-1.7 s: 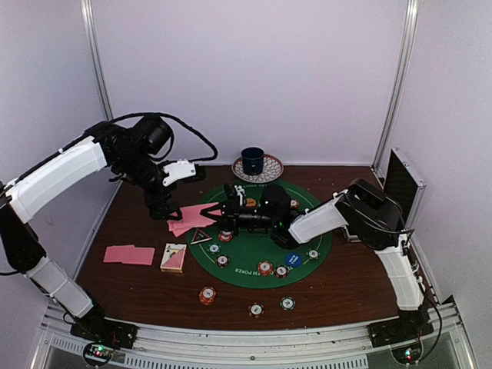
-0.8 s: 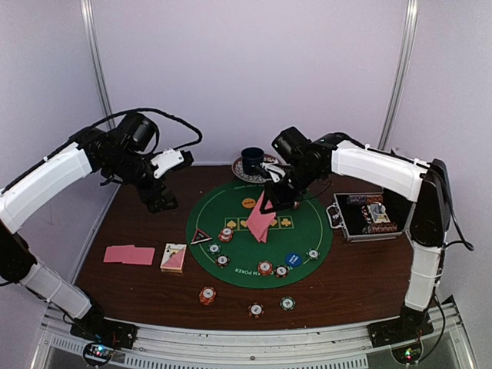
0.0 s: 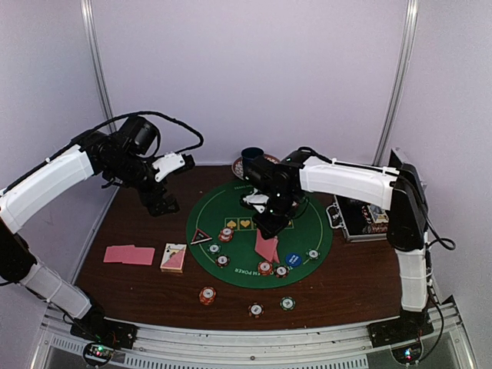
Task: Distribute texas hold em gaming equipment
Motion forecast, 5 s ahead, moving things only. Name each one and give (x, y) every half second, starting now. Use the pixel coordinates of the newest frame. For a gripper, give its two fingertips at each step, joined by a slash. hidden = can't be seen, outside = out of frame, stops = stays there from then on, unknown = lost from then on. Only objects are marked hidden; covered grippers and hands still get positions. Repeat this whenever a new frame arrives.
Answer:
deck of red-backed cards: (267, 244) (267, 245) (267, 247) (244, 216) (220, 184) (211, 175) (208, 175) (206, 175) (205, 179) (204, 182) (203, 183)
red-backed playing card: (266, 242) (265, 243) (265, 244) (243, 212) (220, 177) (212, 168) (209, 168) (208, 169) (207, 173) (206, 178) (206, 179)
robot's left gripper: (165, 183)/(178, 210) (165, 183)/(178, 210) (166, 183)/(177, 210) (166, 169)/(182, 194) (187, 165)/(204, 192) (196, 161)/(210, 193) (196, 156)/(209, 192) (198, 153)/(212, 190) (199, 146)/(211, 183) (198, 154)/(208, 192) (200, 159)/(211, 196)
robot's right gripper: (266, 236)/(268, 235) (265, 244)/(270, 240) (265, 244)/(267, 242) (249, 210)/(252, 209) (223, 174)/(226, 175) (214, 166)/(216, 168) (212, 165)/(214, 166) (212, 162)/(214, 163) (208, 165)/(210, 166) (204, 177)/(206, 178) (202, 175)/(204, 176)

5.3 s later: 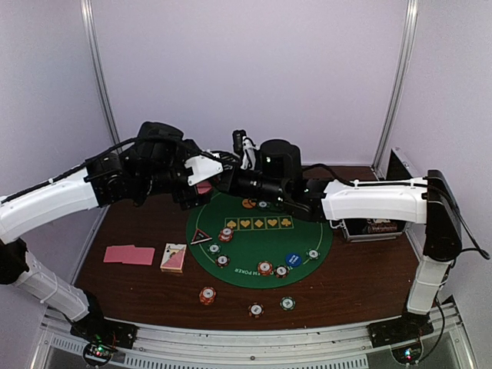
deck of red-backed cards: (203, 183) (204, 183) (205, 183) (206, 182) (209, 182) (212, 183) (212, 184) (212, 185) (212, 186) (211, 189) (211, 194)
red-backed playing card: (205, 179) (206, 179) (208, 180) (209, 179) (210, 180) (213, 181) (214, 183) (213, 184) (213, 185) (213, 187) (213, 192)
robot's left gripper: (200, 153)/(210, 191) (202, 153)/(212, 190) (199, 160)/(207, 197) (200, 162)/(208, 199) (202, 166)/(208, 198) (203, 173)/(208, 199) (201, 179)/(205, 202) (200, 175)/(205, 209) (201, 175)/(204, 206) (201, 180)/(204, 203) (197, 187)/(197, 210)
robot's right gripper: (203, 174)/(205, 175) (202, 175)/(204, 176) (202, 177)/(204, 179) (202, 176)/(204, 178) (204, 178)/(206, 180) (207, 178)/(209, 180) (205, 183)/(206, 186) (204, 185)/(204, 187) (204, 186)/(205, 188) (204, 185)/(205, 188) (200, 196)/(202, 201)

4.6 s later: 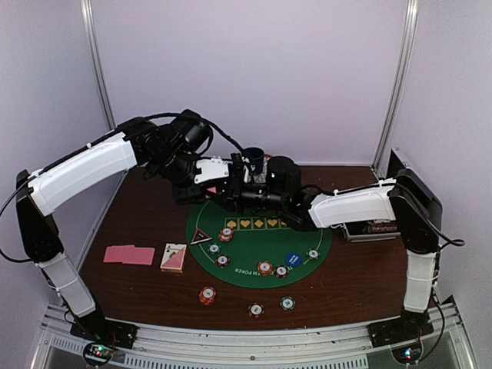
deck of red-backed cards: (211, 190) (211, 195) (210, 200) (211, 202) (211, 203) (212, 204) (213, 206) (211, 206) (208, 202) stops
red-backed playing card: (213, 188) (213, 194) (212, 199) (213, 201) (214, 203) (214, 204) (215, 205) (213, 205) (210, 201) stops
robot's left gripper: (201, 181)/(203, 204) (196, 188)/(196, 211) (201, 189)/(201, 212) (203, 194)/(201, 217) (210, 187)/(210, 224) (210, 181)/(214, 218) (209, 188)/(213, 222) (210, 195)/(212, 228) (207, 192)/(209, 224) (207, 195)/(209, 222) (207, 198)/(206, 225)
robot's right gripper: (203, 188)/(204, 192) (199, 196)/(201, 201) (198, 192)/(199, 196) (196, 191)/(196, 194) (204, 189)/(203, 192) (208, 198)/(208, 200) (208, 201)/(209, 203) (205, 201)/(206, 203) (202, 196)/(203, 199) (201, 200)/(202, 203) (200, 202)/(201, 204)

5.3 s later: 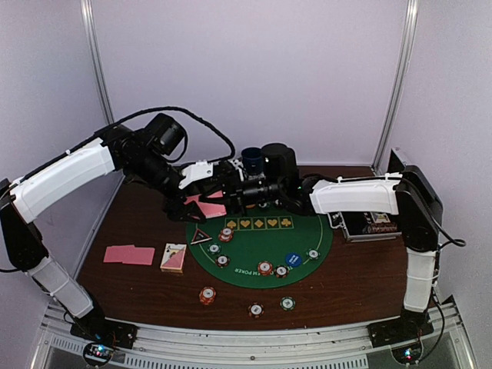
deck of red-backed cards: (205, 206) (205, 207) (205, 208) (202, 212) (198, 216) (195, 219) (194, 224) (192, 225) (191, 225) (188, 225) (181, 225)
red-backed playing card: (208, 205) (208, 206) (207, 208) (204, 211) (201, 215) (198, 218) (199, 221) (199, 222) (198, 222) (204, 216) (221, 199)
red-backed playing card: hidden hidden hidden hidden hidden hidden (194, 224) (194, 224) (193, 224) (190, 224) (183, 224)
robot's left gripper: (206, 200)/(205, 222) (205, 201)/(204, 222) (206, 203)/(204, 223) (202, 206)/(200, 225) (200, 210)/(198, 229) (194, 213)/(193, 232) (193, 218)/(191, 236) (191, 220)/(189, 238) (190, 219)/(189, 237) (187, 219)/(185, 237) (179, 221)/(178, 238)
robot's right gripper: (200, 201)/(201, 204) (199, 201)/(201, 205) (199, 200)/(202, 209) (201, 207)/(205, 216) (196, 209)/(201, 218) (199, 220)/(203, 226) (203, 223)/(208, 228) (208, 219)/(212, 223) (210, 223)/(211, 224) (217, 218)/(217, 218) (238, 196)/(238, 196)

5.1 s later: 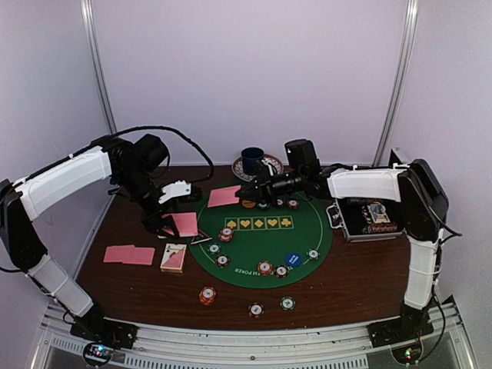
red-backed playing card: (224, 196) (214, 213) (207, 220) stops
red-backed playing card: (181, 224) (181, 225) (181, 225) (181, 225) (181, 225) (181, 224) (181, 224) (185, 221) (188, 218) stops
robot's left gripper: (178, 220)/(177, 238) (178, 221)/(177, 238) (178, 222)/(177, 239) (179, 223)/(177, 240) (179, 222)/(177, 240) (179, 221)/(177, 238) (179, 221)/(177, 238) (180, 220)/(179, 237) (184, 216)/(184, 233) stops
robot's right gripper: (236, 196)/(236, 196) (219, 212)/(219, 212) (217, 218)/(219, 221) (217, 209)/(237, 219) (247, 222)/(273, 222) (269, 232)/(296, 234) (267, 222)/(291, 232) (240, 205)/(259, 222) (202, 195)/(217, 214) (192, 206)/(206, 223) (184, 213)/(197, 229)

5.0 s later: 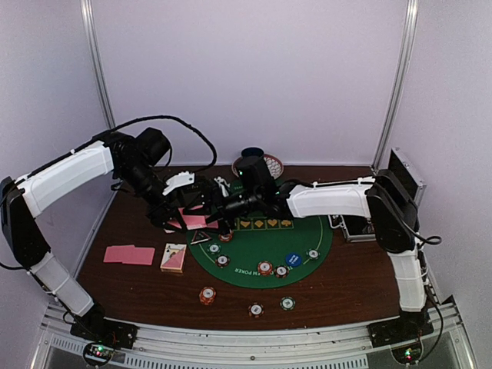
red-backed playing card: (189, 217) (191, 217) (195, 217) (196, 217) (196, 216) (205, 208) (233, 190) (253, 190) (260, 196) stops
robot's right gripper: (185, 212)/(197, 228) (190, 213)/(200, 227) (198, 213)/(206, 223) (204, 213)/(209, 220) (206, 213)/(208, 216) (209, 210)/(209, 210) (247, 186)/(247, 186) (264, 188)/(264, 188) (269, 190)/(270, 191) (266, 188)/(285, 197) (259, 203)/(286, 204)

